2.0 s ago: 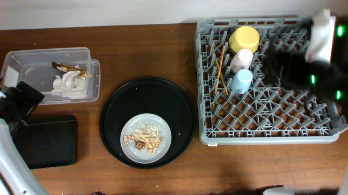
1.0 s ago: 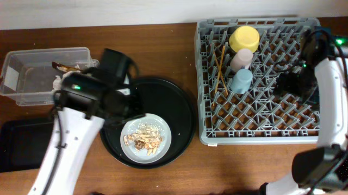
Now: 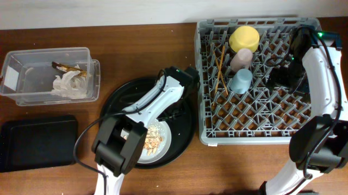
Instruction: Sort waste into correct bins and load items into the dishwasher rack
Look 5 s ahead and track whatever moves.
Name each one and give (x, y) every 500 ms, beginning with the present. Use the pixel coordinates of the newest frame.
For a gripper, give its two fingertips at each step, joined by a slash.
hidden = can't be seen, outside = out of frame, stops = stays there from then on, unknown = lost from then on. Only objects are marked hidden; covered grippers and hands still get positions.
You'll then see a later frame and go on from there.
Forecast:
small grey plate: (146, 138) (145, 137) (138, 137) (111, 136) (74, 133) (55, 129) (62, 123) (69, 117) (121, 108) (149, 113) (146, 120)
pile of food scraps: (144, 139) (144, 138) (137, 137) (110, 138) (72, 141) (48, 144) (47, 145) (45, 146) stops
robot's left gripper: (159, 119)/(167, 118) (165, 122)/(171, 121) (161, 132)/(161, 132) (129, 116)/(129, 116) (77, 110)/(77, 110) (37, 109)/(37, 109) (9, 113)/(9, 113) (20, 110)/(20, 110) (157, 99)/(157, 99) (153, 110)/(169, 109) (50, 121)/(77, 99)
robot's right gripper: (272, 92)/(301, 101) (272, 92)/(301, 101) (272, 92)/(301, 101) (272, 92)/(301, 100) (272, 92)/(301, 100) (272, 92)/(301, 100) (272, 92)/(301, 100) (272, 92)/(301, 100) (273, 92)/(302, 100) (273, 92)/(302, 100) (260, 84)/(285, 96)

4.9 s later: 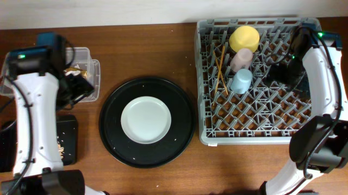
small grey plate: (146, 120) (146, 120) (146, 120) (148, 108) (184, 71) (212, 39) stops
robot's left gripper: (58, 117)/(85, 97) (43, 125)/(68, 102) stops
robot's right gripper: (268, 87)/(296, 97) (192, 89)/(214, 91) (154, 112)/(177, 105) (168, 112)/(168, 112) (246, 34)/(246, 34) (232, 37)/(233, 37) (204, 38)/(237, 40) (231, 89)/(270, 78) (232, 100)/(268, 86) (254, 122)/(288, 117) (235, 122)/(262, 115)

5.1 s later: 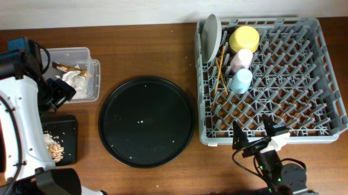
robot's left gripper: (43, 125)/(68, 101) (43, 125)/(68, 101) (43, 125)/(68, 101) (43, 125)/(68, 101) (37, 127)/(64, 103) (74, 144)/(102, 129) (79, 136)/(109, 128) (86, 126)/(116, 123) stops
robot's right gripper: (235, 121)/(262, 115) (241, 117)/(268, 114) (249, 117)/(278, 116) stops

